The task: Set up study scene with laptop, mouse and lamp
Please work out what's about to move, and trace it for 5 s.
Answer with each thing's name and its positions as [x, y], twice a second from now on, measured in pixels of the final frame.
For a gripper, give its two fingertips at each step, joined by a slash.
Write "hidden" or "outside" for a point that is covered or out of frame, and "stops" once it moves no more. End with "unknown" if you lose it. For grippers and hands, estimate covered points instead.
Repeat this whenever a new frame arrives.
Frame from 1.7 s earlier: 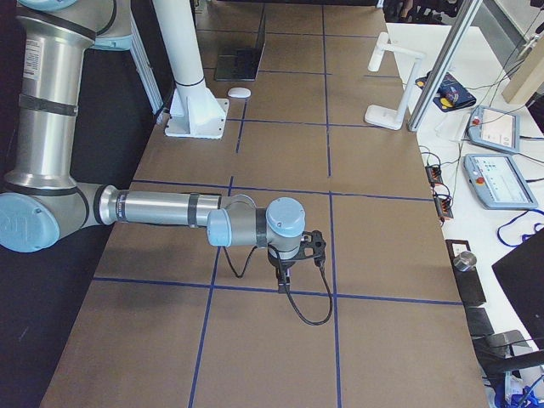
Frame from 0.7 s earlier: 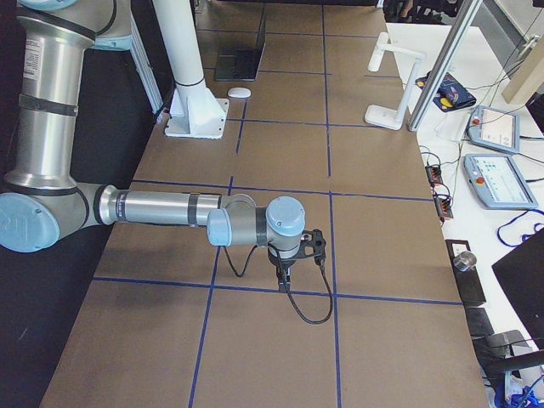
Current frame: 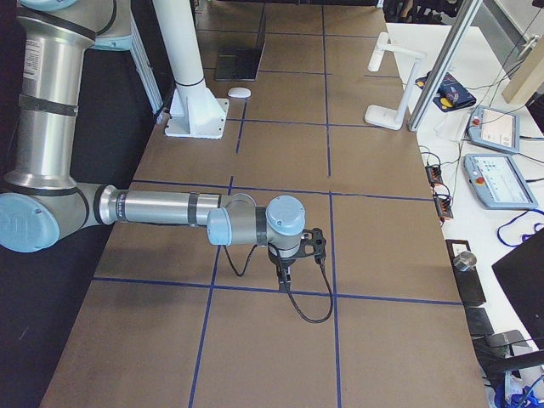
grey laptop: [242, 55] [242, 55] [242, 55] [242, 55] [242, 55] [243, 56] [246, 57] [256, 59] [275, 66] [300, 77] [323, 87]
robot's left gripper: [307, 2]/[298, 4] [300, 14]/[288, 14] [286, 26]/[270, 25] [275, 31]/[259, 29] [268, 35]/[257, 33] [263, 38]/[262, 37] [268, 37]/[267, 37] [283, 34]/[282, 34] [302, 40]/[301, 40] [329, 53]/[328, 53] [349, 64]/[348, 64]

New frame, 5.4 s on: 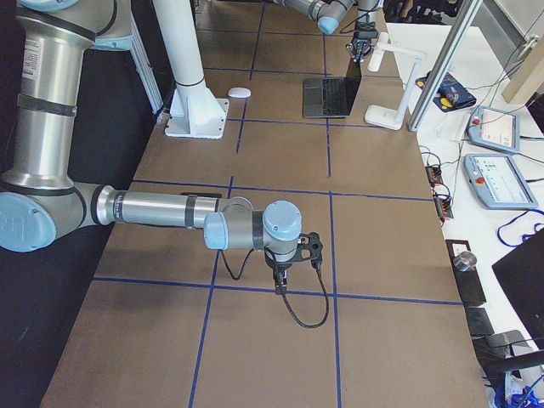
robot's left gripper: [357, 67]/[356, 67] [361, 66]/[354, 66] [357, 47]/[345, 47] [338, 28]/[324, 29] [320, 10]/[314, 15] outside/[308, 5] outside/[304, 4] stops
robot's right gripper: [277, 259]/[280, 288] [277, 258]/[279, 287] [277, 258]/[279, 287] [278, 258]/[280, 287] [280, 251]/[284, 280] [282, 222]/[283, 249] [263, 195]/[259, 220] [243, 191]/[238, 213] [228, 200]/[222, 221] [217, 211]/[211, 231] [213, 214]/[208, 230]

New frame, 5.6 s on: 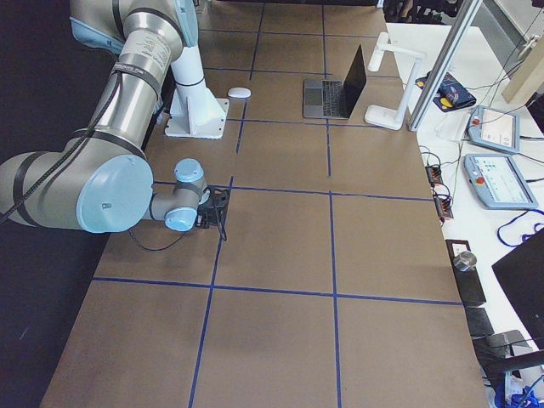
black mouse pad: [199, 209] [201, 204] [211, 193] [236, 170] [265, 157] [294, 144] [322, 131] stops
robot's left gripper: outside/[302, 3] outside/[301, 2] outside/[301, 2] outside/[301, 2] outside/[301, 2] outside/[301, 3] outside/[301, 3] outside/[304, 3] [304, 15]/[299, 20] [288, 36]/[284, 42] [267, 56]/[264, 63]
robot's right gripper: [210, 215]/[207, 228] [210, 220]/[210, 220] [222, 201]/[222, 202] [248, 177]/[248, 177] [288, 155]/[288, 155] [329, 142]/[329, 142] [338, 136]/[338, 137] [342, 140]/[338, 151] [346, 163]/[347, 183] [325, 217]/[332, 241] [289, 265]/[298, 293]

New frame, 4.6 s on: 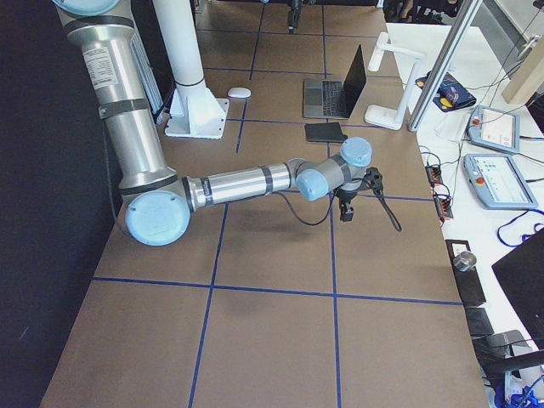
white computer mouse: [240, 93] [240, 93] [240, 93] [240, 92] [240, 92] [245, 92] [265, 94] [290, 105] [308, 118] [321, 133] [322, 134]
robot's left gripper: [285, 38]/[281, 45] [265, 59]/[262, 66] [245, 81]/[241, 90] [242, 90]/[239, 99] [243, 90]/[240, 97] [248, 88]/[246, 95] [271, 92]/[268, 98] [298, 103]/[297, 110] [321, 121]/[322, 128] [325, 125]/[325, 133] [325, 119]/[325, 130]
robot's right gripper: [320, 224]/[328, 248] [286, 269]/[294, 298] [269, 285]/[273, 318] [268, 285]/[272, 318] stops

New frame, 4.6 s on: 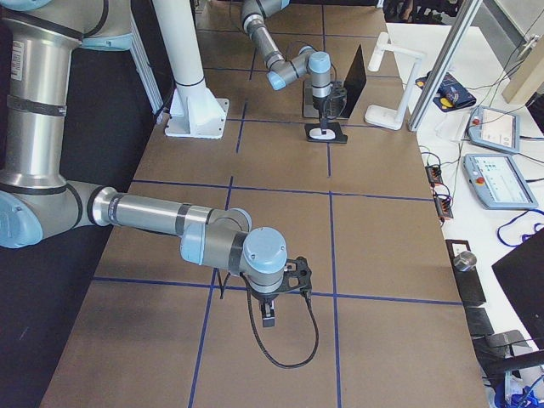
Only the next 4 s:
robot's left gripper: [324, 125]/[325, 133] [325, 118]/[325, 129] [317, 100]/[315, 111] [311, 67]/[306, 77] [313, 27]/[305, 36] outside/[297, 2] outside stops
robot's right gripper: [264, 285]/[268, 318] [264, 284]/[268, 317] [265, 284]/[268, 316] [270, 274]/[272, 306] [272, 270]/[273, 301] stops

